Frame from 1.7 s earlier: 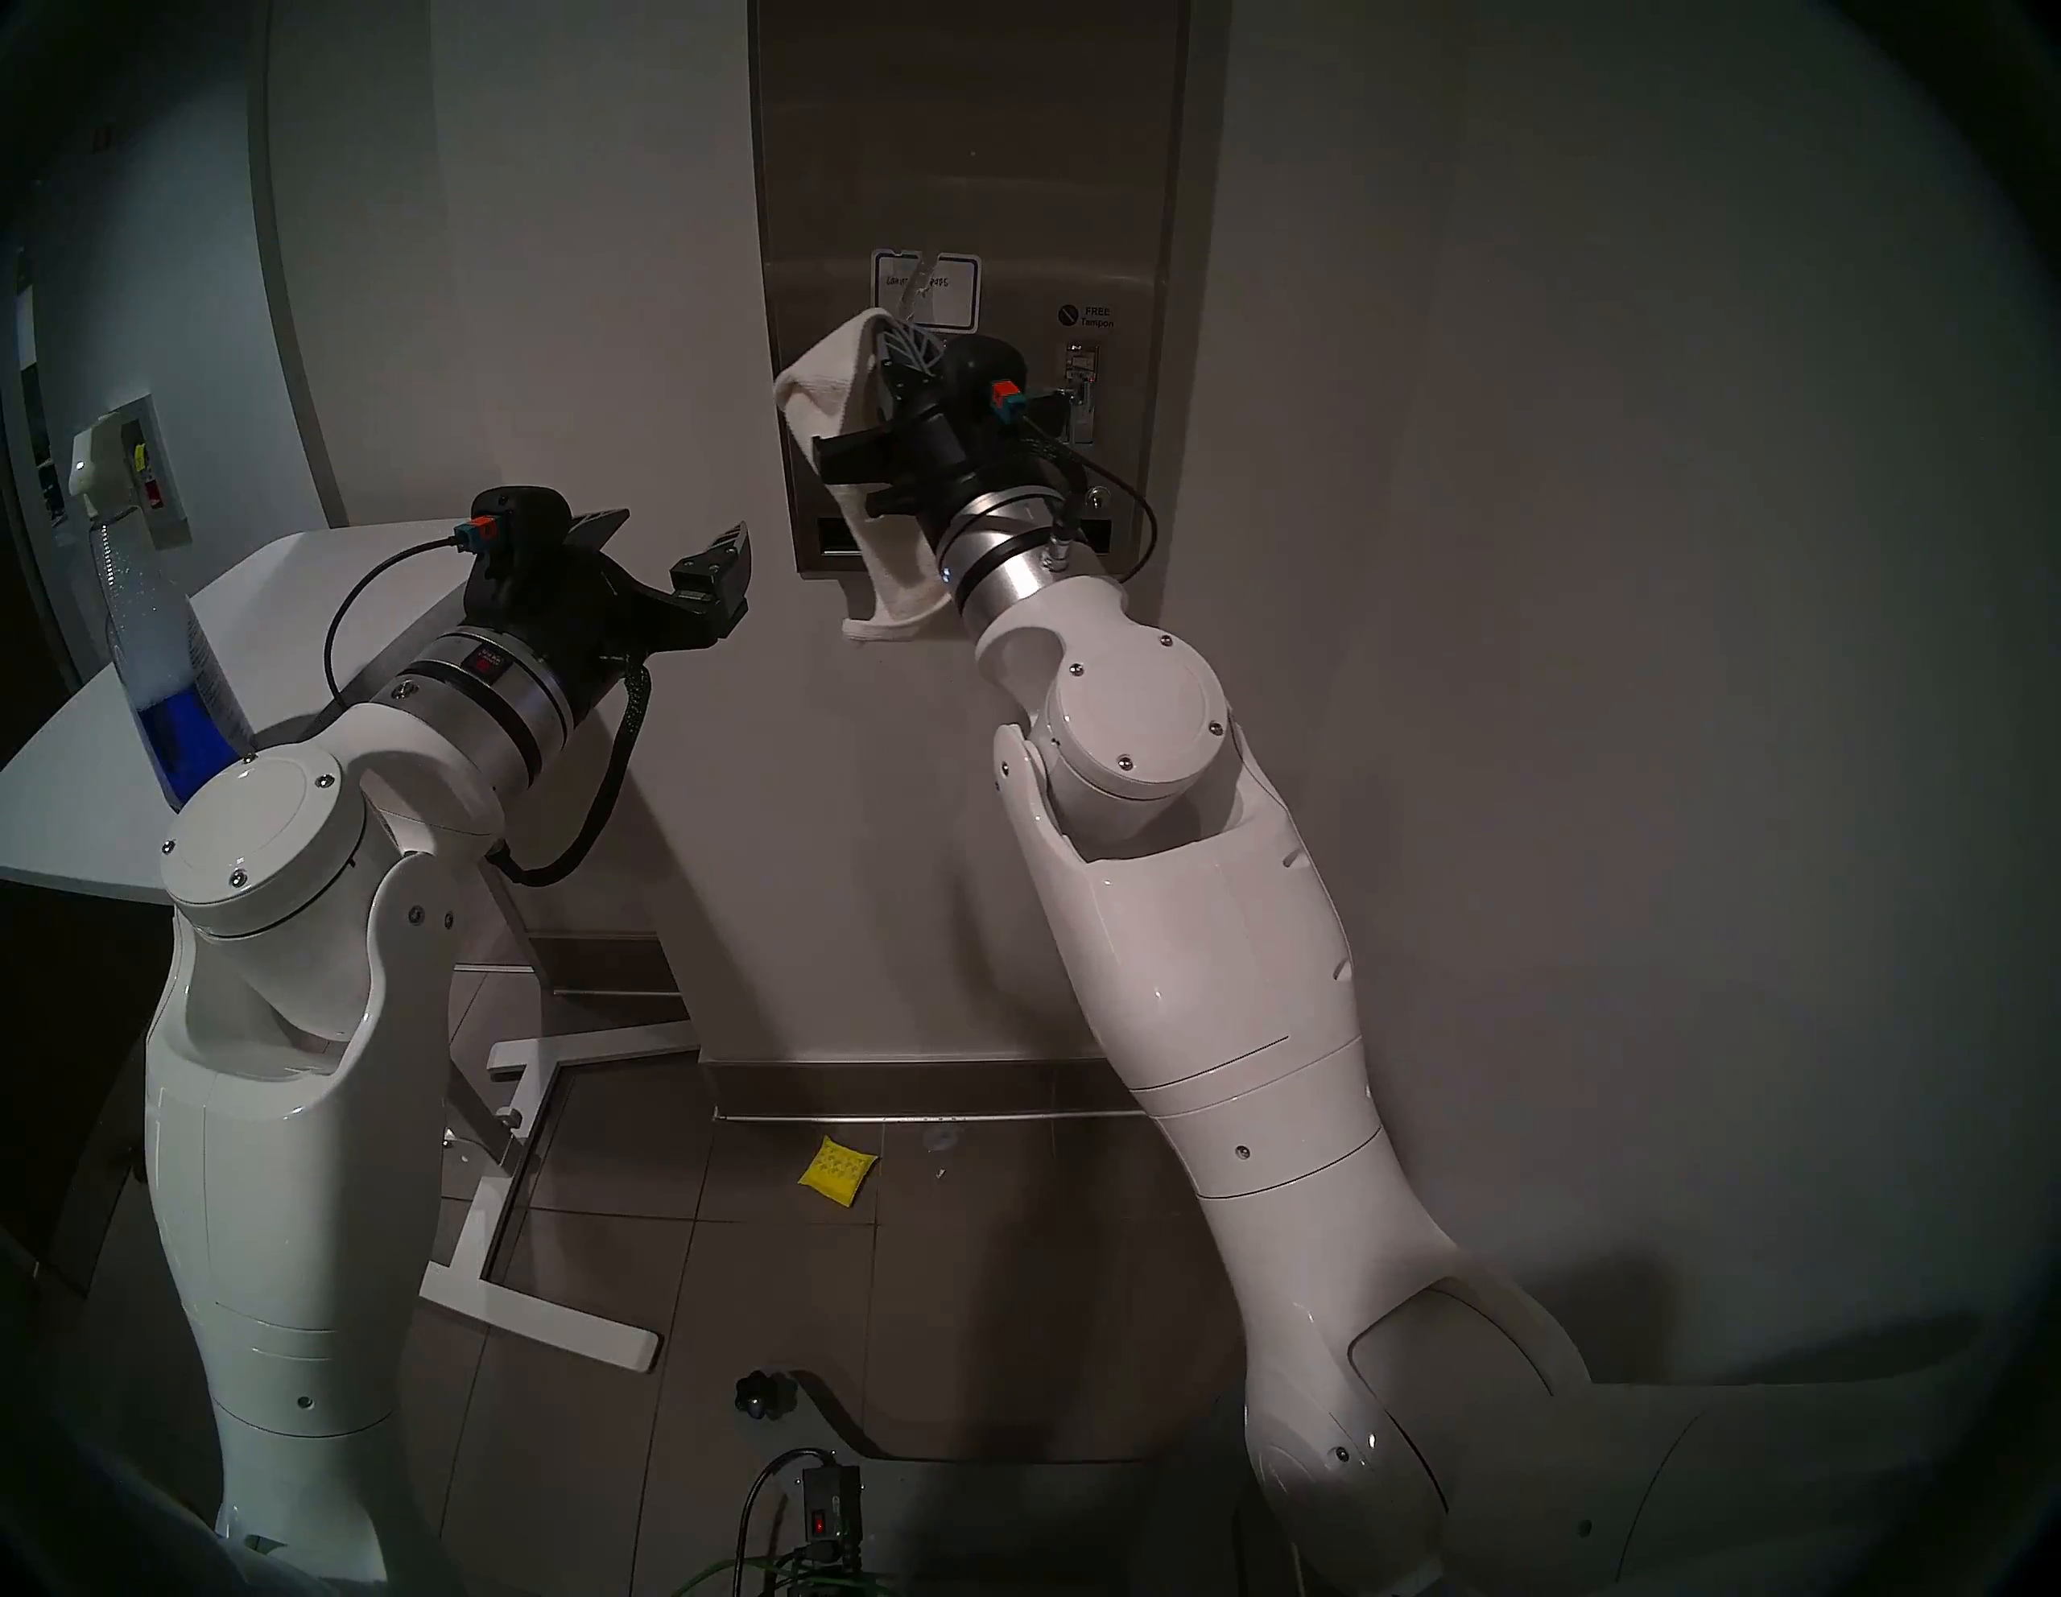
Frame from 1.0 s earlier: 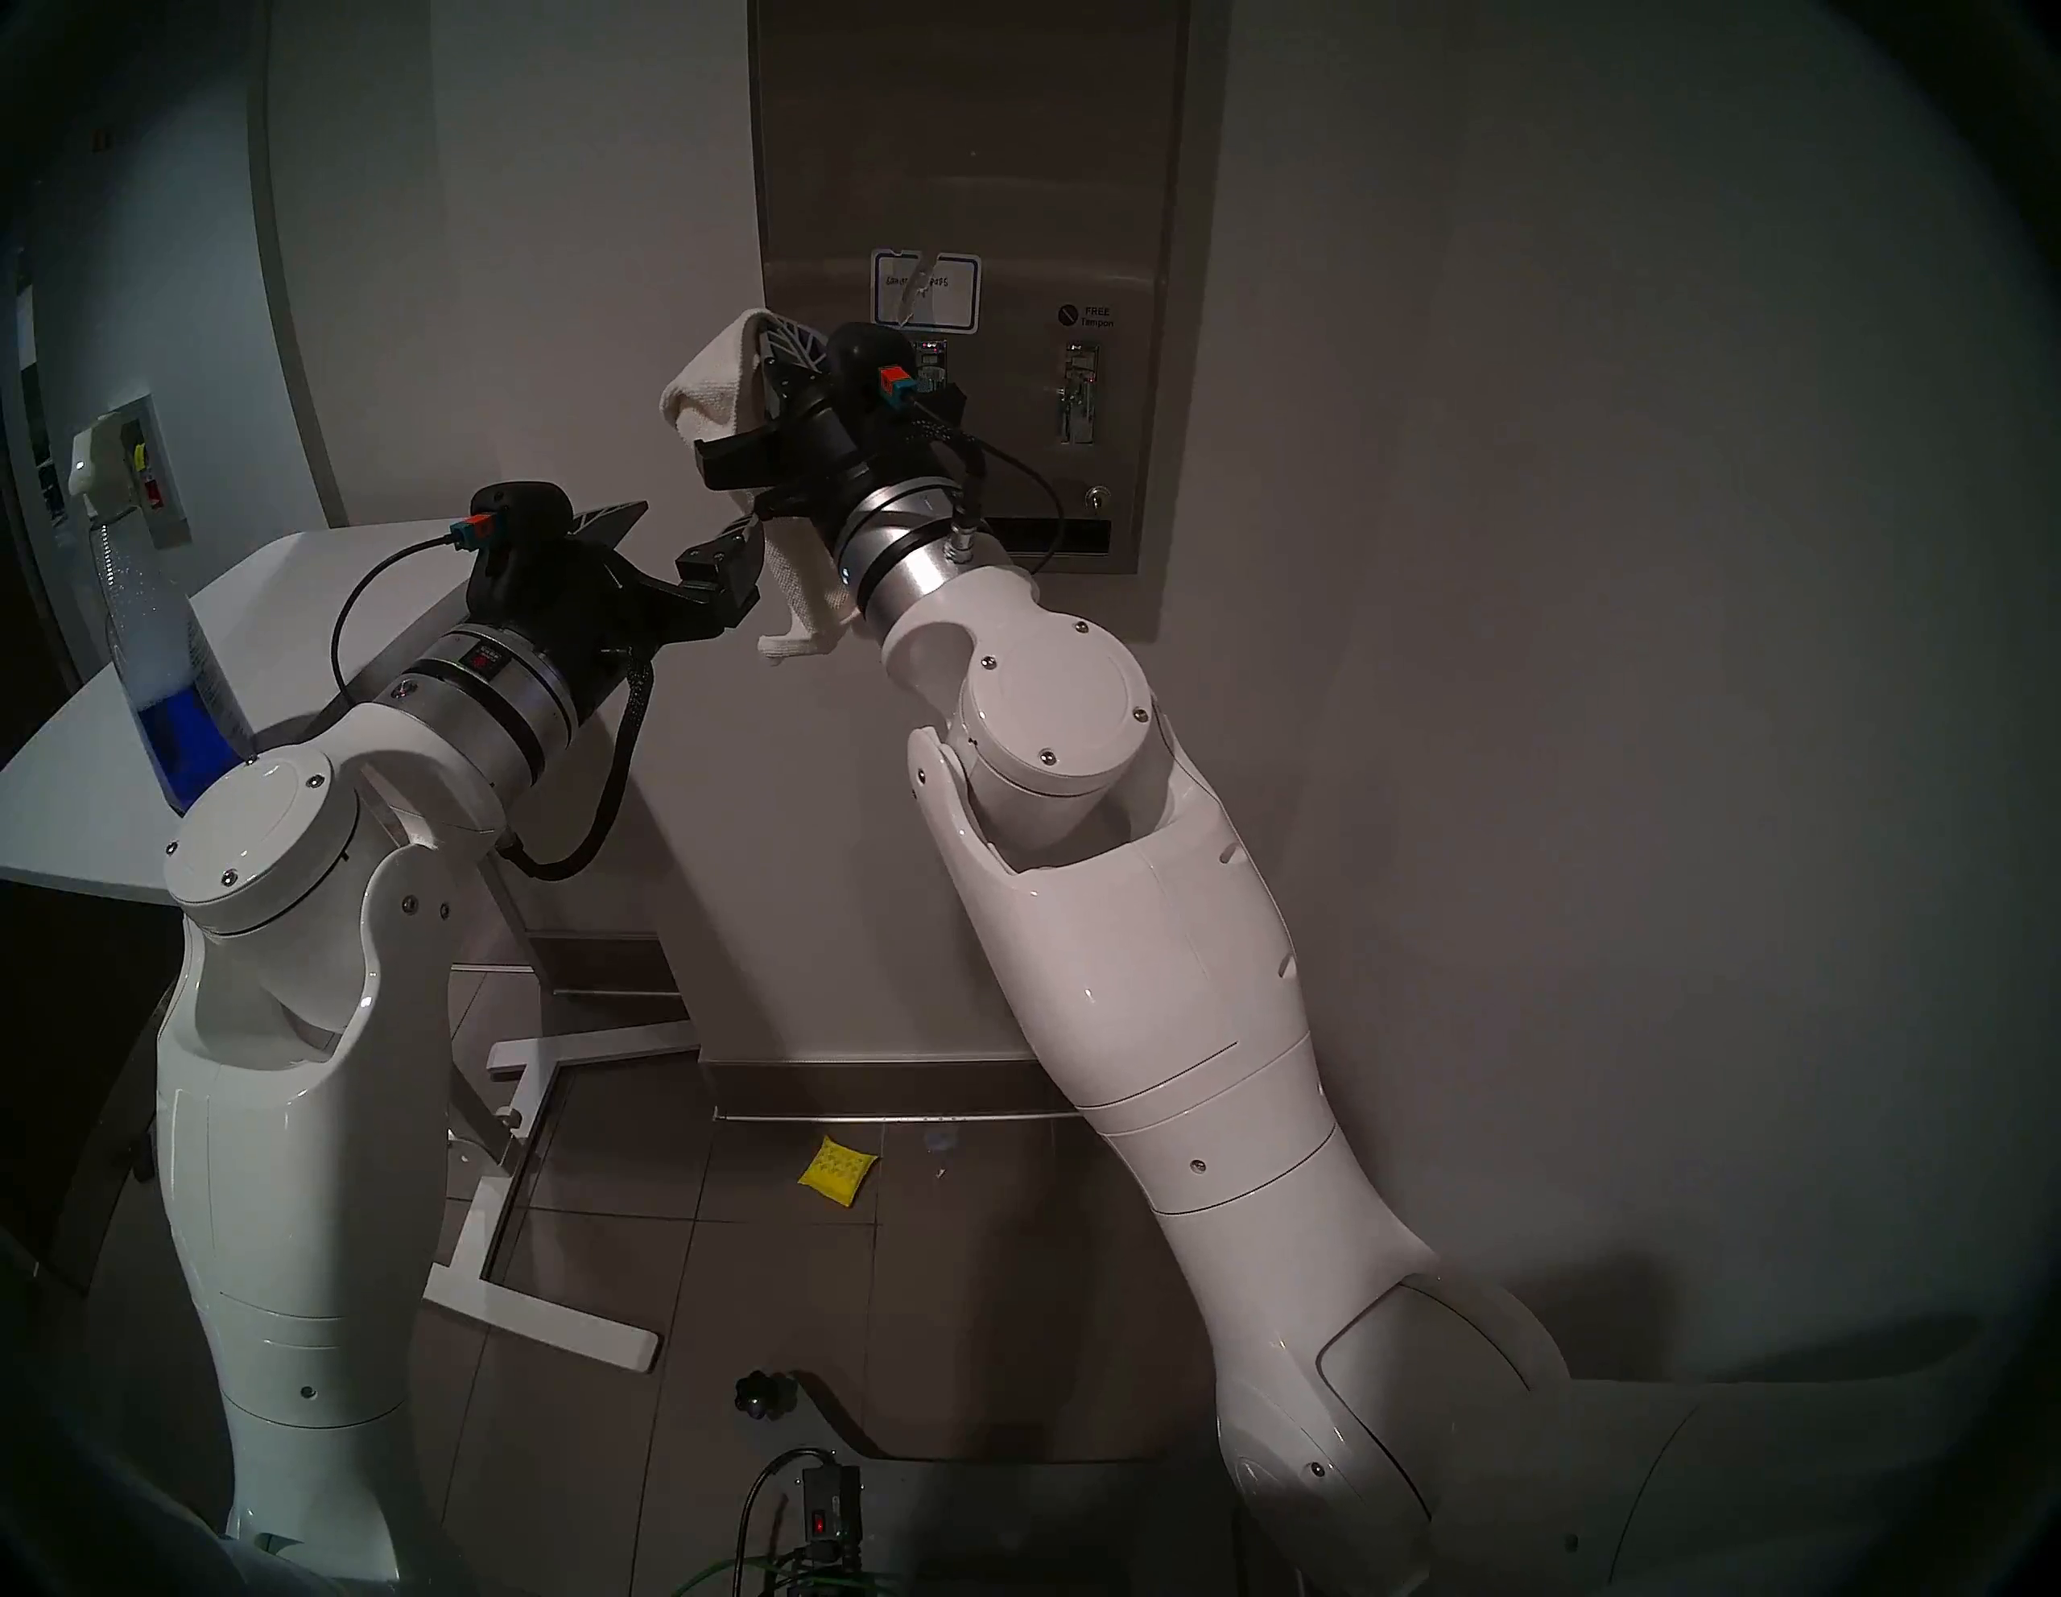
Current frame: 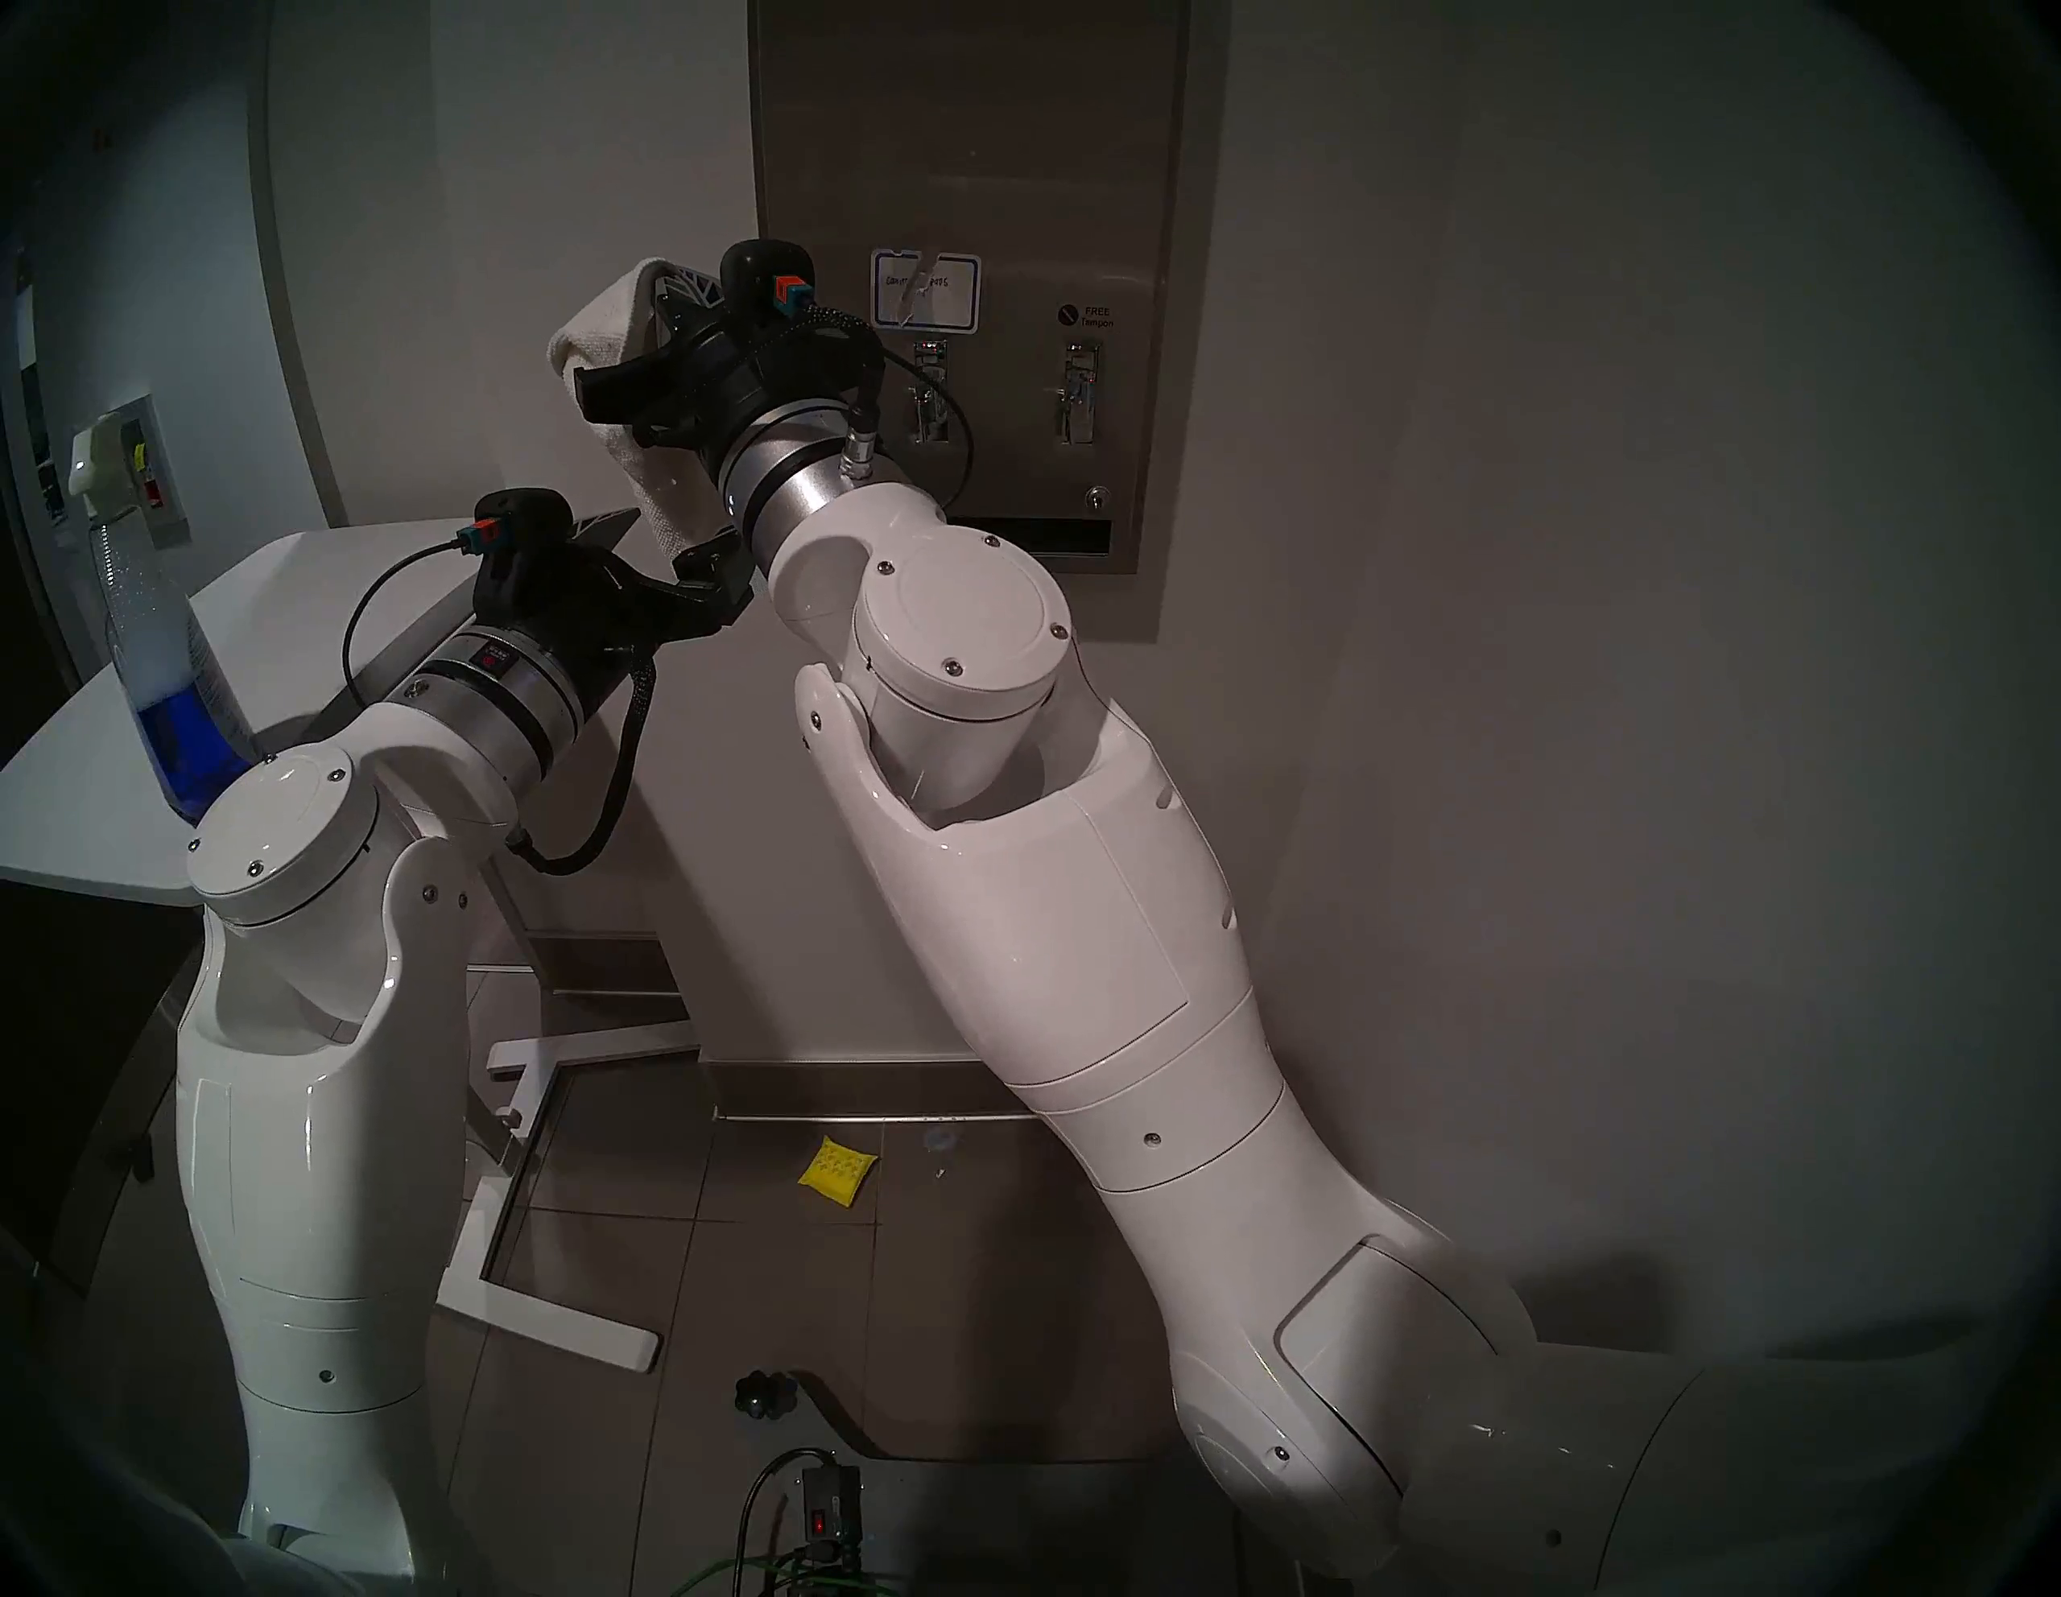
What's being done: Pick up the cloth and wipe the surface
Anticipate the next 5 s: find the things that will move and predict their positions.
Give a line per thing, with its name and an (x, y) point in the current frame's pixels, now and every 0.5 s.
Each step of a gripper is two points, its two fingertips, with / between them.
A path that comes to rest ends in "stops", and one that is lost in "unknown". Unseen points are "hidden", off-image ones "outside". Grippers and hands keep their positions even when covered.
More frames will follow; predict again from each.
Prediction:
white cloth: (647, 409) (651, 429) (650, 443) (632, 437) (621, 429) (614, 439) (620, 458) (672, 476) (751, 546) (770, 608) (711, 623)
robot's left gripper: (604, 537)/(714, 543) (670, 541)/(676, 541) (664, 534)/(669, 534) (661, 531)/(665, 531) (642, 525)/(647, 526) (639, 521)/(643, 521) (653, 514)/(658, 515) (652, 513)/(657, 513) (658, 518)/(663, 518) (672, 522)/(676, 523) (598, 503)/(602, 503)
robot's right gripper: (693, 303)/(689, 303) (705, 349)/(701, 349) (717, 353)/(713, 353) (734, 346)/(710, 348) (765, 339)/(682, 346) (766, 338)/(682, 345) (831, 424)/(690, 436) (925, 514)/(794, 524) (1009, 573)/(891, 588) (1056, 611)/(944, 629) (1097, 563)/(980, 579)

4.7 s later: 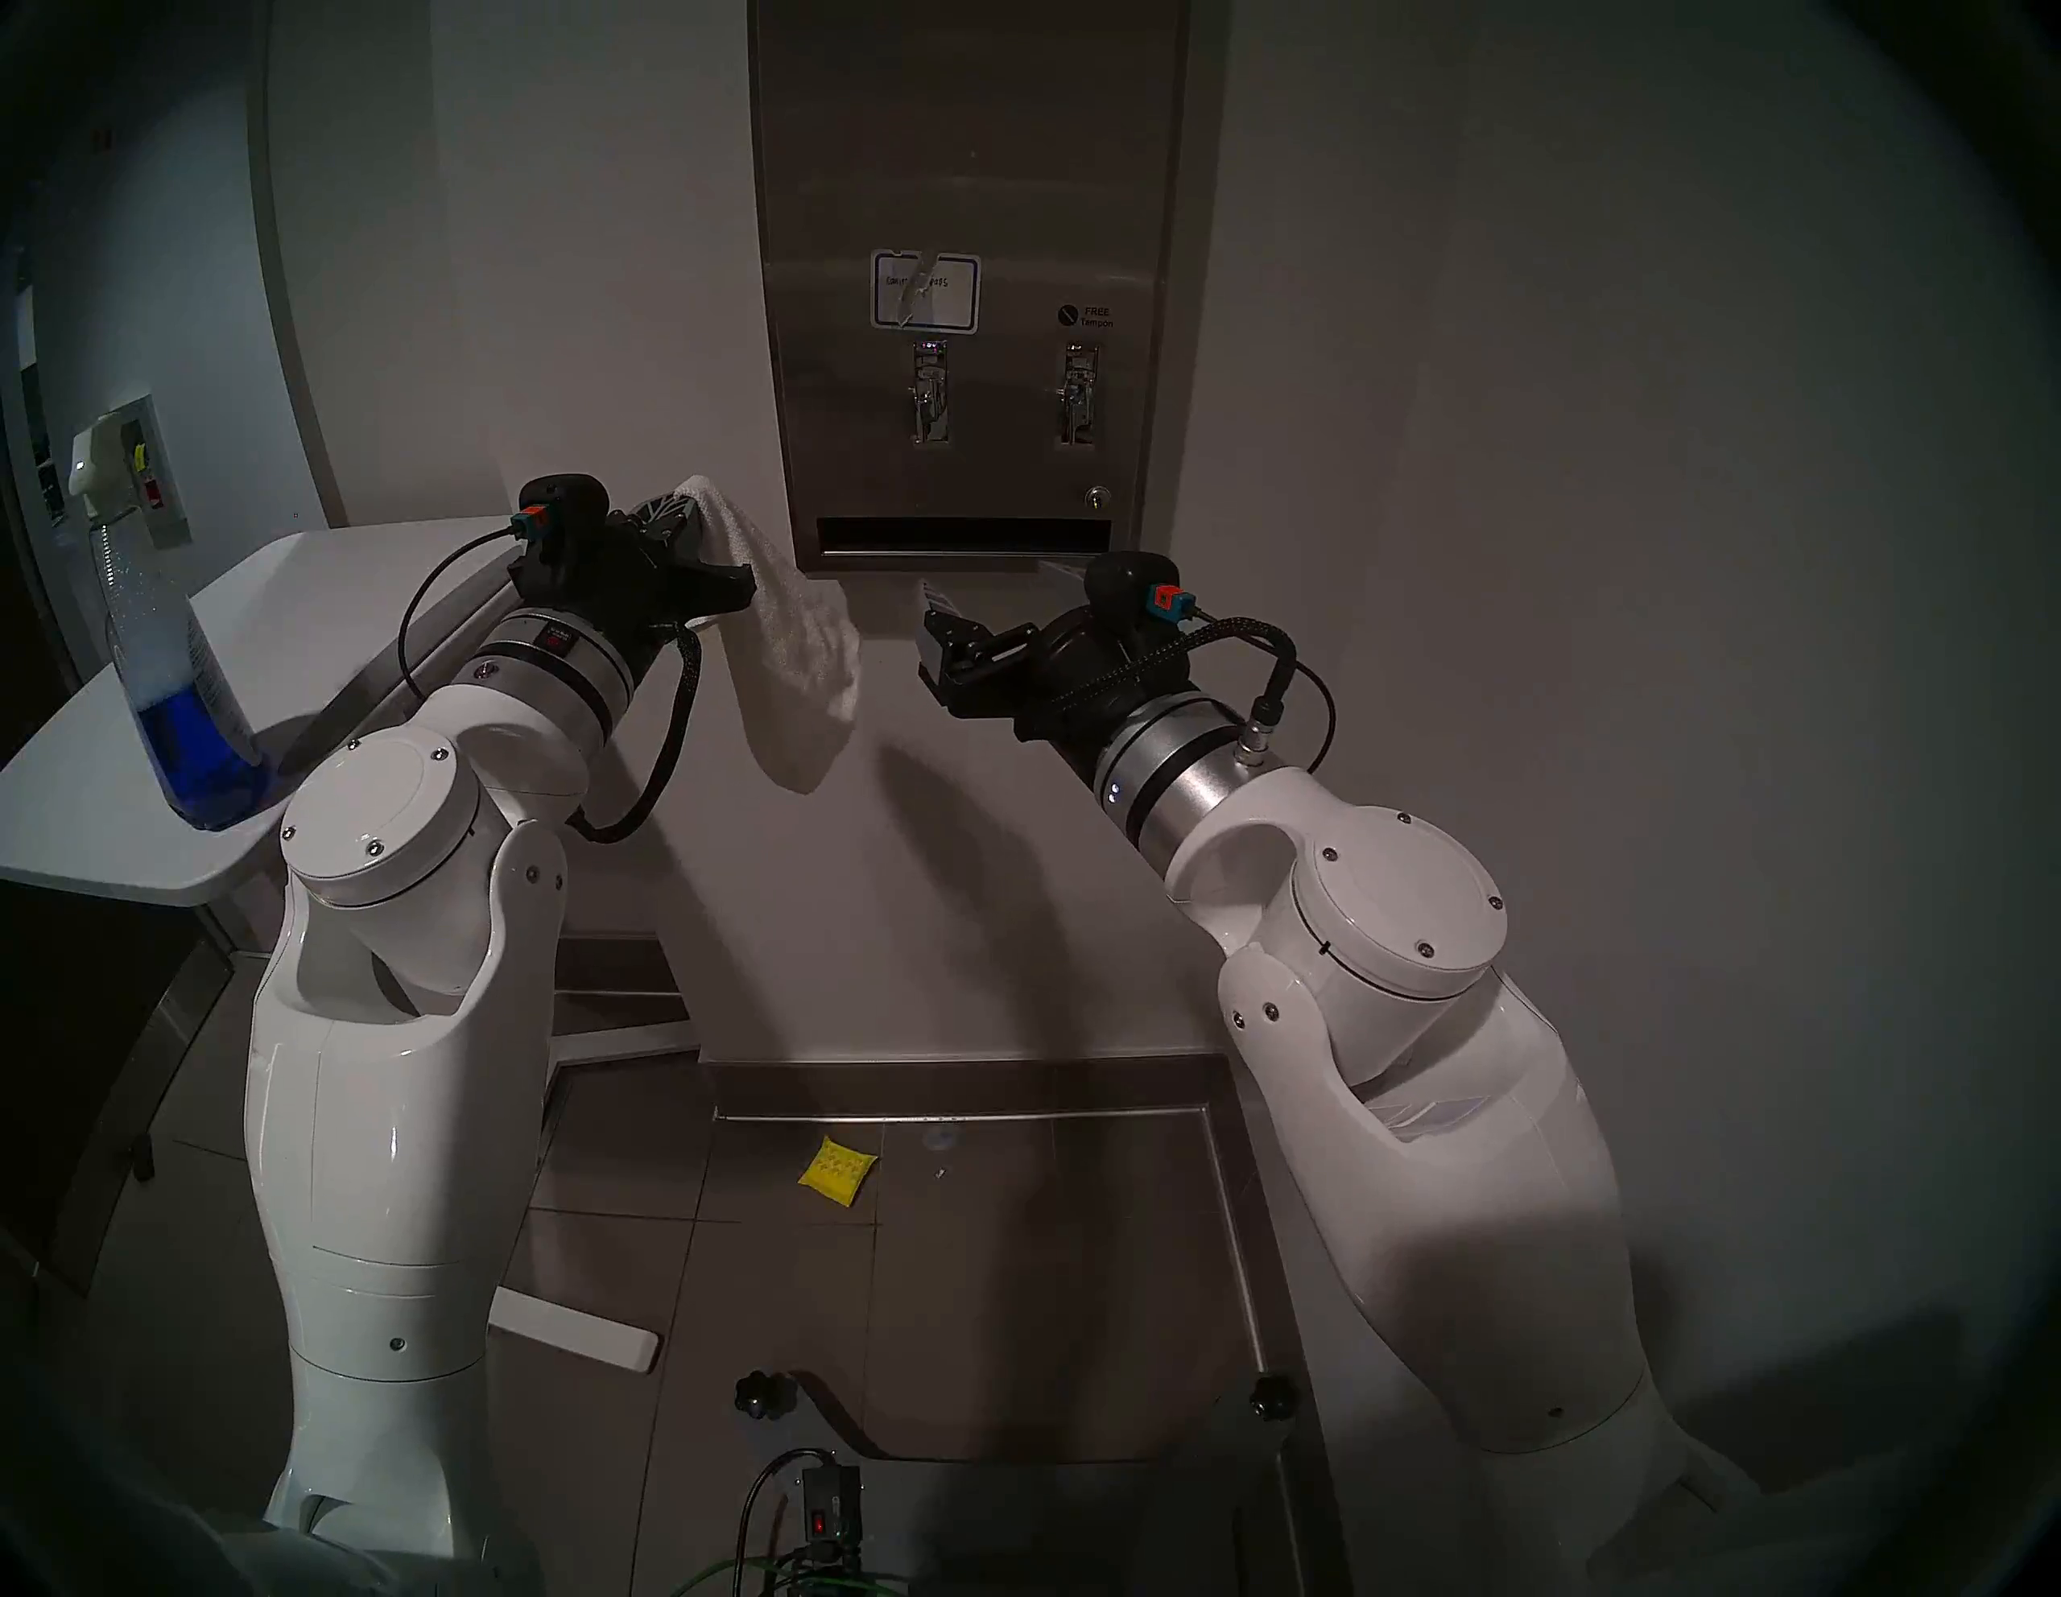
white cloth: (776, 638) (667, 613) (559, 589) (519, 560) (489, 551) (473, 591) (426, 594) (379, 585) stops
robot's left gripper: (663, 518)/(667, 518) (566, 497)/(570, 497) (453, 475)/(457, 474) (410, 440)/(414, 440) (365, 441)/(369, 439) (359, 478)/(363, 477) (317, 493)/(321, 492) (264, 470)/(268, 469) (239, 457)/(243, 456) (254, 490)/(280, 480) (224, 493)/(307, 454)
robot's right gripper: (1076, 594)/(963, 612) (1092, 556)/(973, 572) (1098, 553)/(973, 568) (1275, 605)/(1154, 601) (1361, 673)/(1256, 655) (1350, 720)/(1251, 701) stops

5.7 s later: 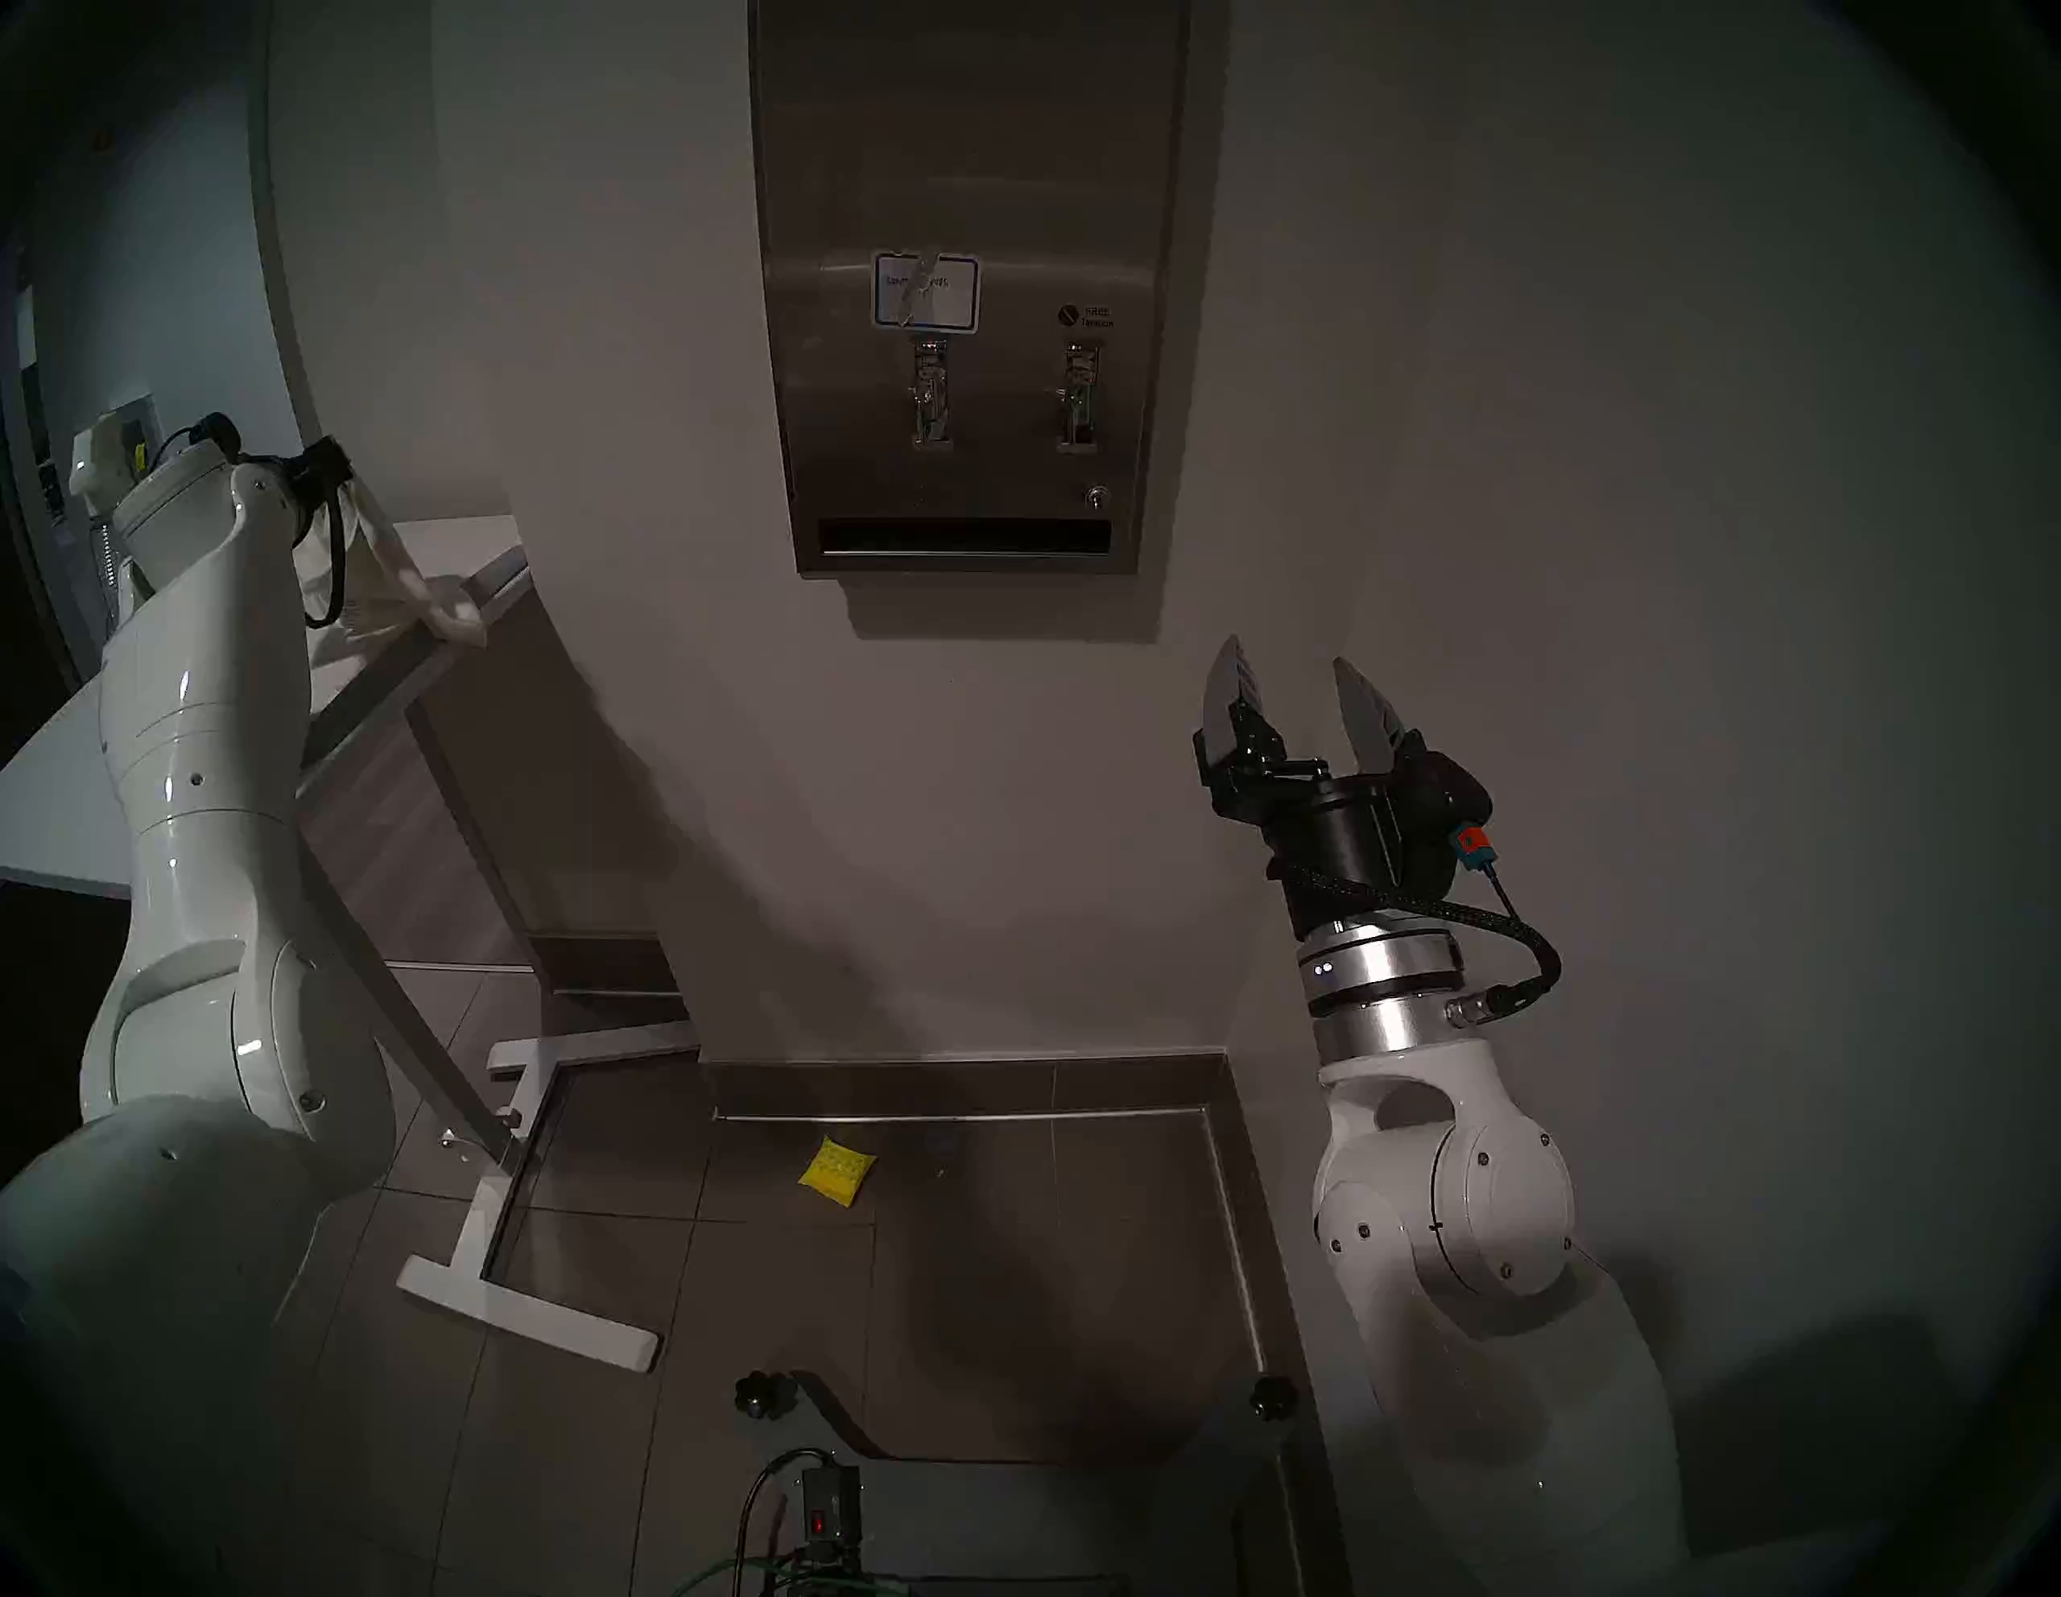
robot's left gripper: (230, 516)/(304, 462) (238, 486)/(309, 442) (218, 457)/(298, 411) (247, 436)/(251, 434) (238, 465)/(314, 413) (247, 445)/(317, 398) (257, 465)/(332, 406) (264, 489)/(337, 428) (270, 478)/(313, 435) (266, 488)/(326, 414) (273, 479)/(318, 412)

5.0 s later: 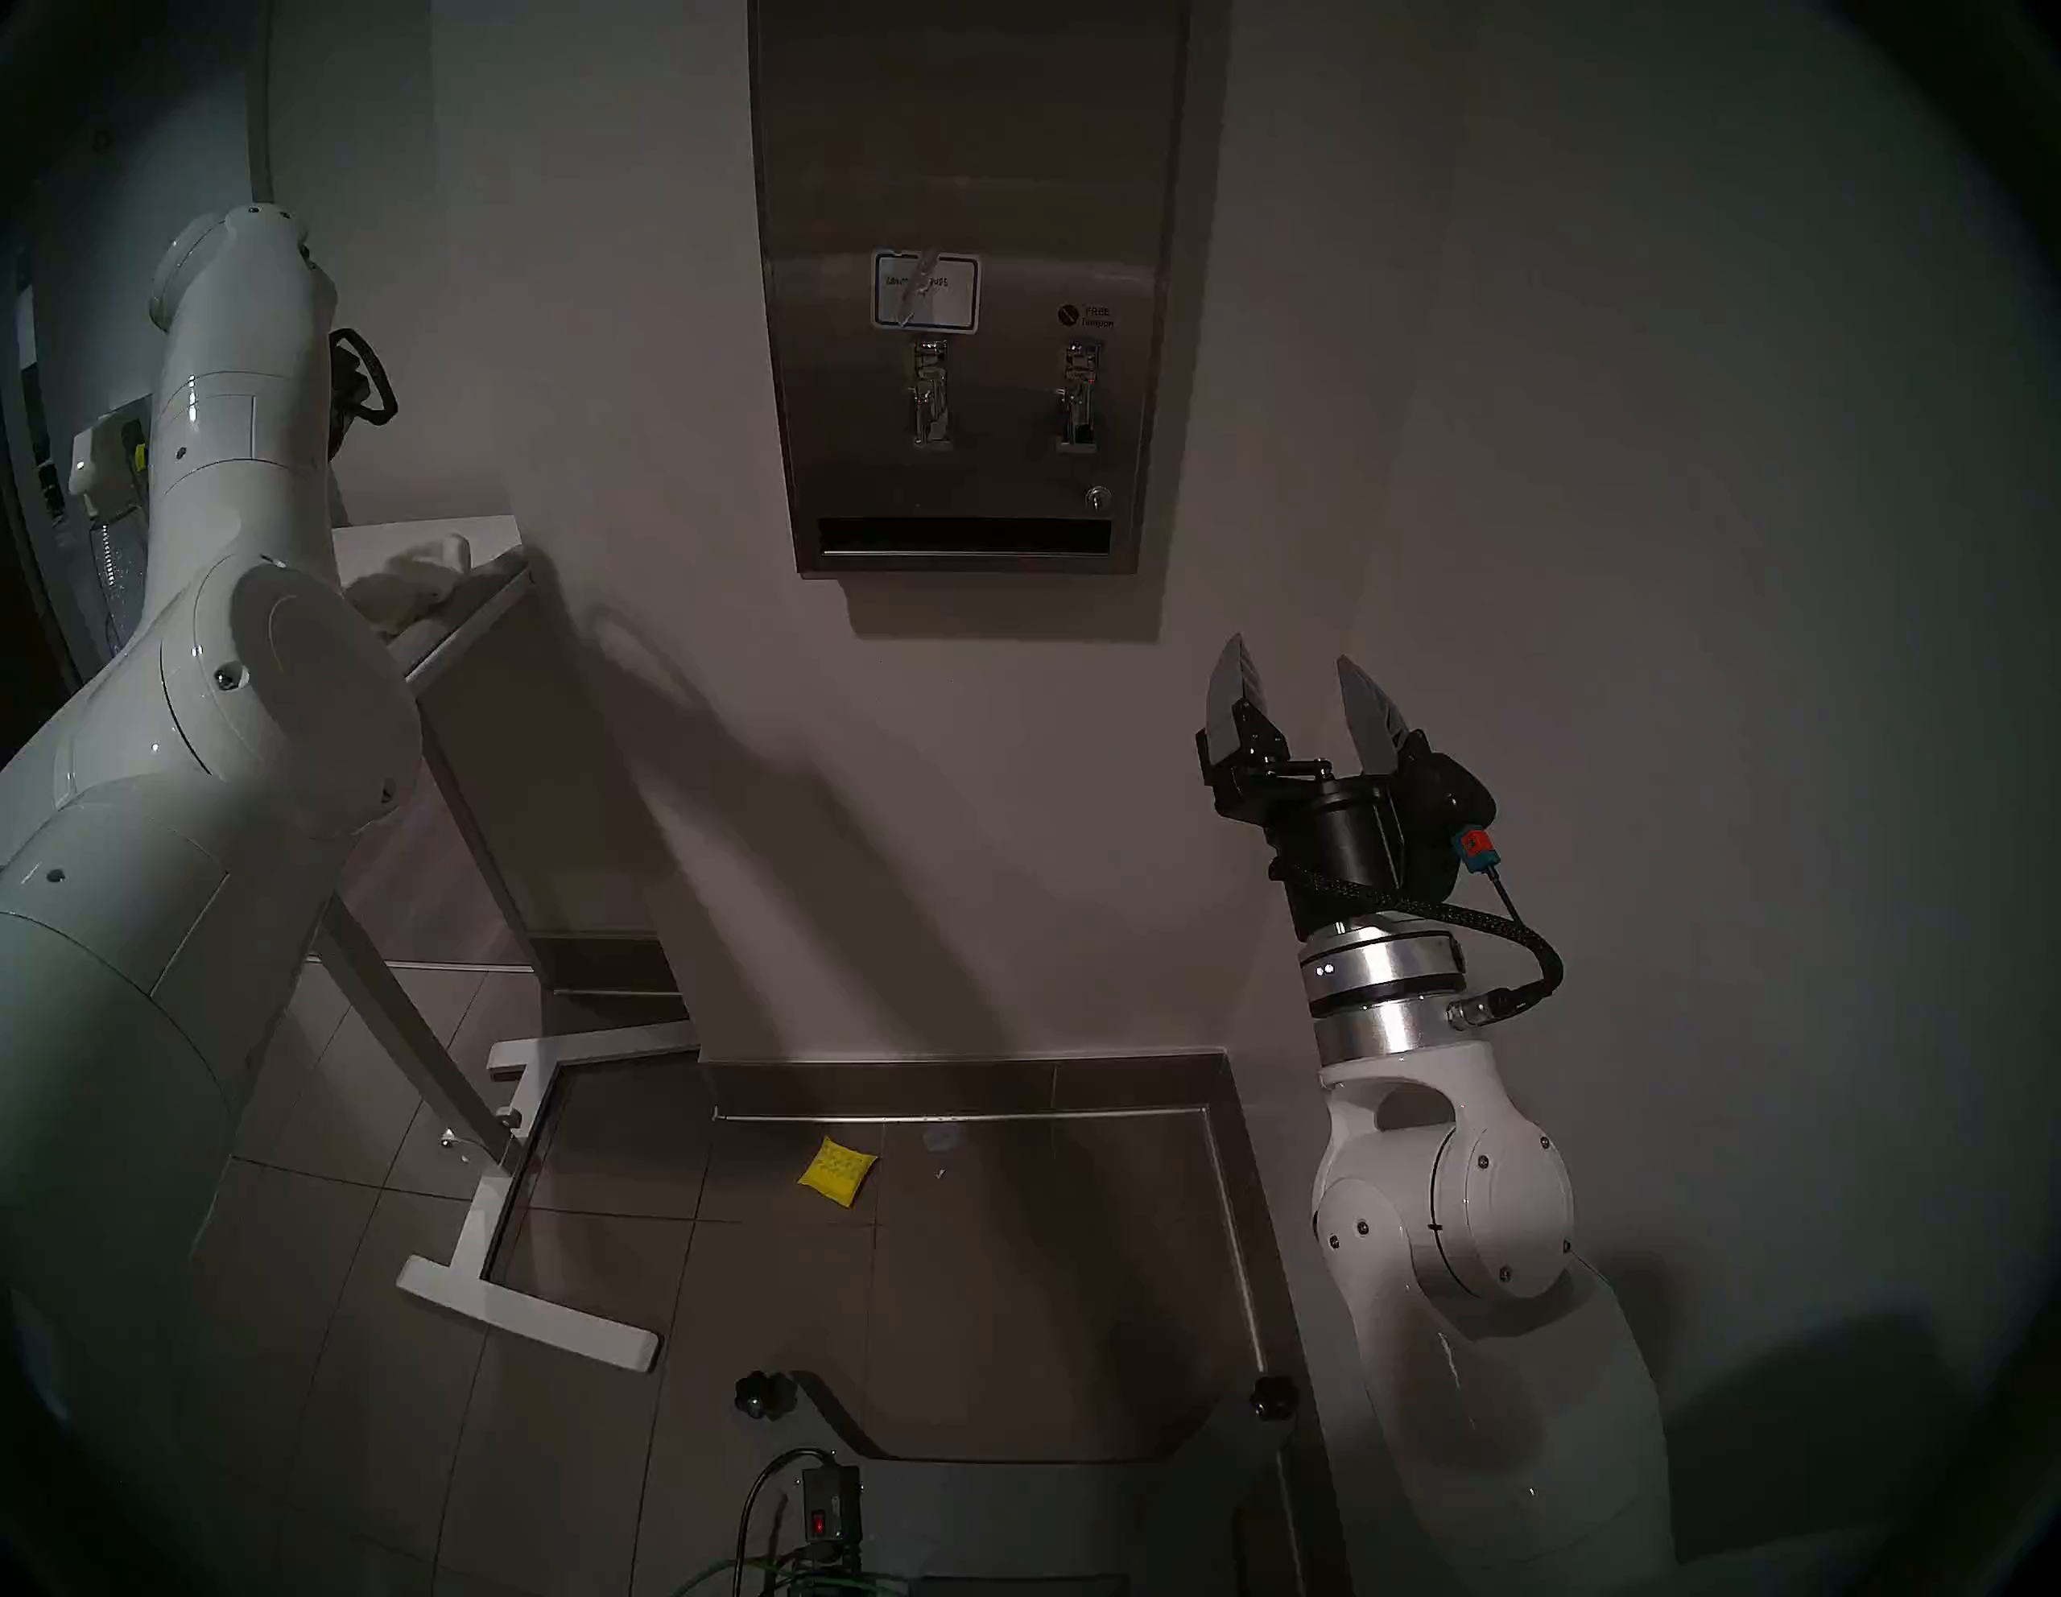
robot's left gripper: (273, 479)/(318, 412) (304, 392)/(377, 325) (348, 375)/(442, 343) (465, 458)/(564, 460) (595, 547)/(688, 567) (678, 607)/(770, 633) (667, 680)/(764, 694) (670, 724)/(769, 718) (758, 832)/(851, 821) (743, 866)/(835, 867) (727, 835)/(818, 838)

